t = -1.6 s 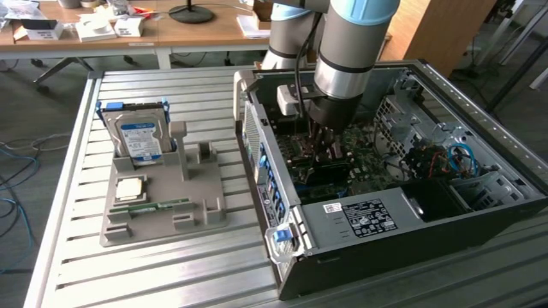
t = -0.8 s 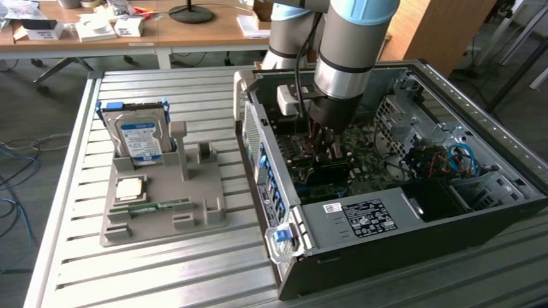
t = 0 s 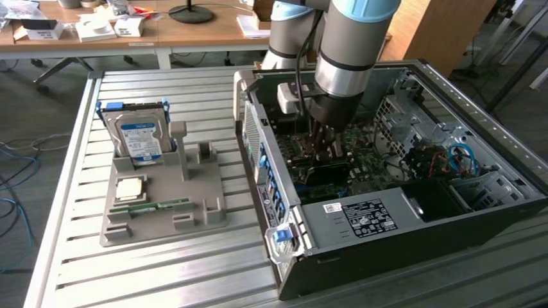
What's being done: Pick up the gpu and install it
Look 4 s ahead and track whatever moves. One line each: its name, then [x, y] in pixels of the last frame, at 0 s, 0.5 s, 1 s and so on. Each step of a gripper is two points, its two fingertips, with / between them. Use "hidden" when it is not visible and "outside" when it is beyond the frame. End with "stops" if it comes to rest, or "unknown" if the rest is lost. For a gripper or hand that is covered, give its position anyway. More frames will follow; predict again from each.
gripper: [317, 162]/[318, 162] [318, 159]/[318, 160] [319, 157]/[319, 157] [320, 154]/[320, 154] [321, 150]/[321, 150] [322, 146]/[322, 146] [324, 142]/[324, 142] stops

